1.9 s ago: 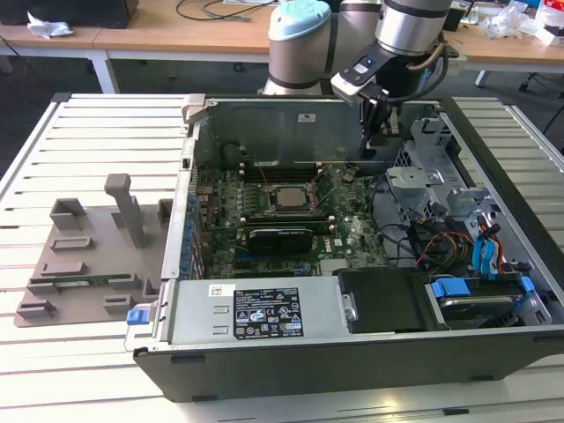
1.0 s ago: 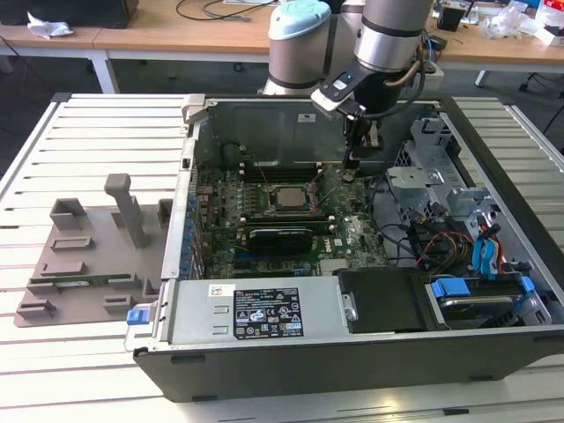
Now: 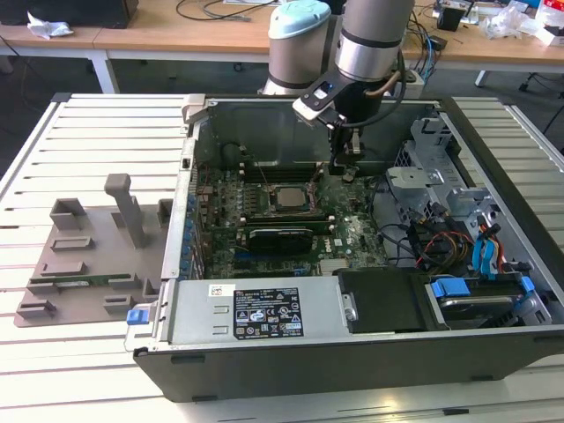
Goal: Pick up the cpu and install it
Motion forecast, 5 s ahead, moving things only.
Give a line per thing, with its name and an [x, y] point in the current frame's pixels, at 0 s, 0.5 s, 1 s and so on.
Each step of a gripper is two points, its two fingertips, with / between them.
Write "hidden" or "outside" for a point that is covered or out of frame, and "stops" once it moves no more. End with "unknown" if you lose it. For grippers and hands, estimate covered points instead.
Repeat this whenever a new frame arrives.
metal CPU socket load plate: [317, 182] [314, 182] [309, 183] [297, 192] [292, 196] stops
gripper: [333, 181]/[333, 181] [328, 181]/[328, 181] [324, 181]/[324, 181] [317, 182]/[317, 181] [310, 182]/[310, 182] [305, 184]/[305, 183] [302, 188]/[302, 188] [292, 195]/[292, 195] [283, 200]/[283, 200] stops

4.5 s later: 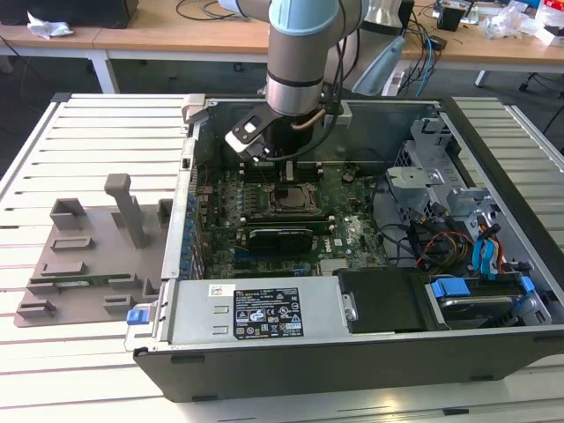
gripper: [280, 202]/[280, 202] [280, 202]/[280, 202] [287, 200]/[287, 200] [287, 197]/[287, 197] [287, 194]/[287, 193] [288, 191]/[288, 190] [288, 188]/[288, 188] [288, 186]/[288, 186] [288, 183]/[288, 183] stops

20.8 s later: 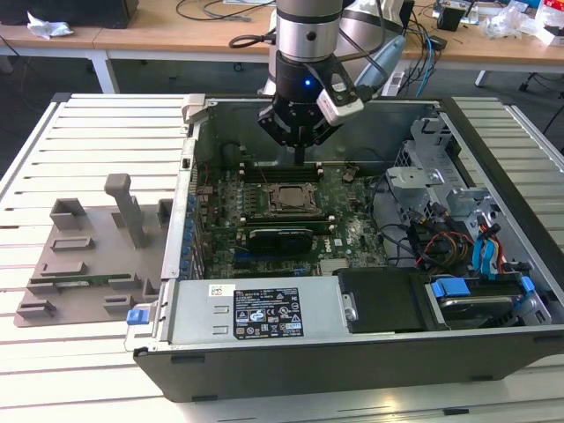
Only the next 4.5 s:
gripper: [297, 173]/[297, 173] [297, 172]/[297, 172] [292, 173]/[292, 173] [291, 173]/[291, 173] [290, 173]/[290, 173] [288, 173]/[288, 173] [286, 174]/[286, 174] [285, 174]/[284, 174] stops

